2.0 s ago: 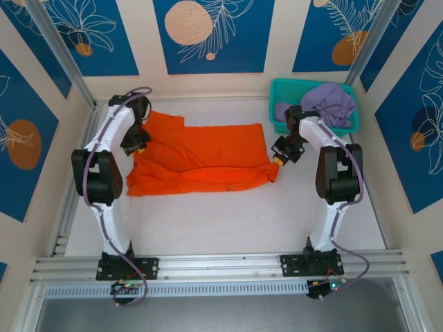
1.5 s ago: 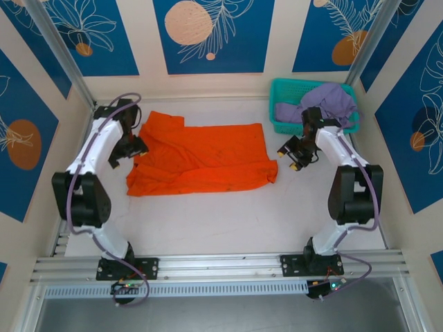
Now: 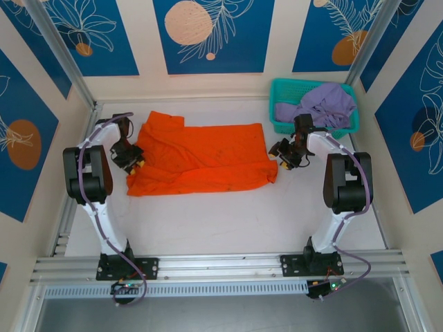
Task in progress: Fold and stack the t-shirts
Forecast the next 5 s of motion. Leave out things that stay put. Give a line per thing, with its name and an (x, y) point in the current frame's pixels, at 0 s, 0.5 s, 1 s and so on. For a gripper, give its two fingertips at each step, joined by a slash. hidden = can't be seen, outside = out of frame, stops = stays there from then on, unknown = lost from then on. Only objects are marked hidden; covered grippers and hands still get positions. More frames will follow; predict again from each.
orange t-shirt: (198, 156) (198, 156) (198, 156) (198, 156) (198, 156) (194, 145) (189, 116) (189, 91) (187, 100) (197, 164) (202, 195)
robot's left gripper: (134, 172)/(140, 167) (137, 173)/(141, 169) (138, 168)/(140, 167) (138, 167)/(138, 167) (136, 162)/(136, 162) (123, 115)/(123, 115) (103, 56)/(103, 56) (97, 32)/(97, 32) (100, 44)/(100, 44) (121, 218)/(127, 212) (114, 173)/(125, 162)
robot's right gripper: (271, 156)/(281, 164) (271, 156)/(280, 164) (271, 159)/(280, 166) (271, 161)/(280, 168) (274, 159)/(276, 161) (275, 120)/(275, 120) (273, 75)/(273, 76) (269, 34)/(270, 34) (270, 49)/(270, 49) (271, 185)/(272, 185) (290, 172)/(301, 182)

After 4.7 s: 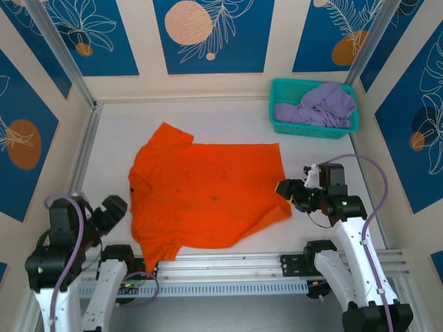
orange t-shirt: (201, 195) (202, 196) (202, 194) (198, 183) (195, 169) (192, 160) stops
robot's left gripper: (103, 222)/(121, 203) (137, 162)/(147, 156) (154, 167)/(162, 164) (150, 139)/(158, 134) (132, 121)/(148, 107) (129, 209)/(140, 201) (135, 230)/(144, 224) (142, 237)/(146, 233) (143, 229)/(143, 229) (142, 226)/(142, 226) (138, 225)/(138, 225)
robot's right gripper: (276, 189)/(285, 196) (269, 164)/(280, 170) (243, 158)/(253, 162) (229, 128)/(238, 133) (239, 111)/(252, 120) (263, 159)/(274, 164) (256, 159)/(267, 163) (252, 164)/(262, 167) (253, 168)/(261, 170) (256, 170)/(258, 171) (262, 176)/(263, 176)

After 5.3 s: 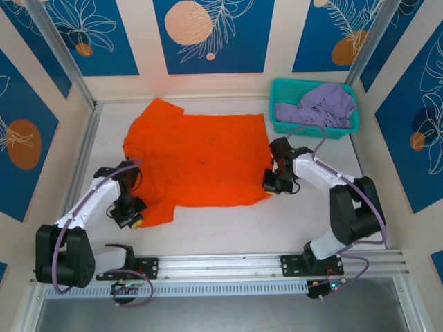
orange t-shirt: (194, 161) (196, 155) (197, 150) (197, 149) (197, 149) (197, 149) (194, 150) (191, 152) stops
robot's left gripper: (136, 225)/(136, 225) (141, 195)/(141, 195) (149, 158)/(149, 158) (127, 153)/(143, 148) (122, 199)/(130, 186) (125, 189)/(127, 179) (130, 187)/(130, 187) (113, 190)/(113, 190) (96, 195)/(104, 190) (120, 183)/(128, 176) (149, 194)/(157, 188)
robot's right gripper: (269, 191)/(269, 191) (275, 185)/(275, 185) (272, 164)/(272, 165) (274, 158)/(284, 164) (254, 167)/(263, 172) (247, 174)/(256, 179) (248, 176)/(256, 180) (253, 177)/(258, 181) stops

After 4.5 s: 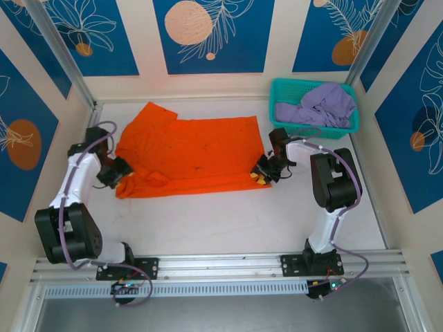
robot's left gripper: (121, 183)/(129, 176) (149, 194)/(157, 187) (149, 186)/(159, 173) (148, 178)/(158, 166) (150, 180)/(157, 173) (159, 166)/(159, 166) (160, 157)/(176, 154) (152, 185)/(157, 182) (123, 195)/(129, 192) (102, 197)/(109, 194) (104, 182)/(114, 176)
robot's right gripper: (253, 177)/(258, 181) (253, 177)/(258, 181) (253, 177)/(258, 181) (253, 177)/(258, 181) (254, 177)/(258, 181) (254, 177)/(258, 181) (254, 178)/(259, 181) (254, 172)/(259, 176) (253, 181)/(258, 185) (257, 180)/(261, 184) (262, 178)/(268, 185)

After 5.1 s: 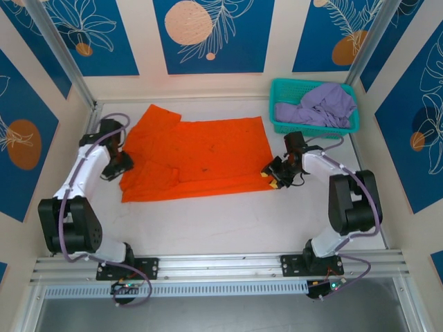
orange t-shirt: (195, 156) (195, 157) (201, 170) (212, 182) (215, 185) (211, 188) (206, 192) stops
robot's left gripper: (116, 176)/(126, 171) (148, 197)/(156, 193) (143, 207)/(151, 203) (140, 226)/(148, 222) (146, 188)/(155, 184) (156, 212)/(164, 210) (146, 231)/(155, 226) (149, 154)/(166, 146) (152, 129)/(166, 125) (157, 130)/(168, 129) (168, 127)/(171, 127)
robot's right gripper: (263, 176)/(270, 183) (251, 182)/(257, 186) (258, 206)/(263, 211) (267, 227)/(273, 233) (266, 213)/(275, 220) (252, 201)/(264, 209) (256, 187)/(267, 195) (272, 156)/(286, 165) (274, 143)/(286, 149) (273, 141)/(284, 147) (275, 148)/(283, 152)

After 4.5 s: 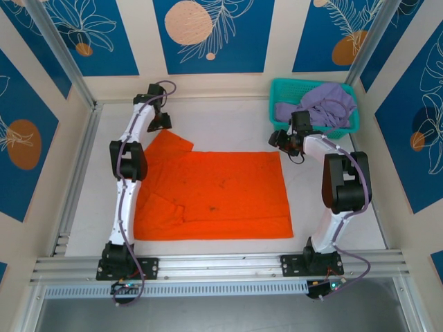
orange t-shirt: (205, 192) (205, 192) (205, 192) (205, 192) (205, 192) (205, 192) (205, 192) (205, 194) (206, 199) (206, 202) (206, 205)
robot's left gripper: (157, 130)/(168, 129) (168, 127)/(171, 127) (170, 127)/(170, 126) (162, 128)/(172, 127) (162, 132)/(170, 131) (165, 131)/(166, 131) (162, 126)/(162, 126) (153, 136)/(153, 136) (147, 159)/(147, 159) (141, 183)/(142, 183) (119, 185)/(132, 180)
robot's right gripper: (273, 141)/(284, 147) (275, 148)/(283, 152) (273, 149)/(276, 151) (272, 149)/(277, 152) (275, 150)/(276, 151) (276, 150)/(276, 150) (277, 145)/(277, 146) (282, 152)/(282, 153) (285, 164)/(285, 164) (285, 169)/(285, 169) (291, 168)/(298, 176)

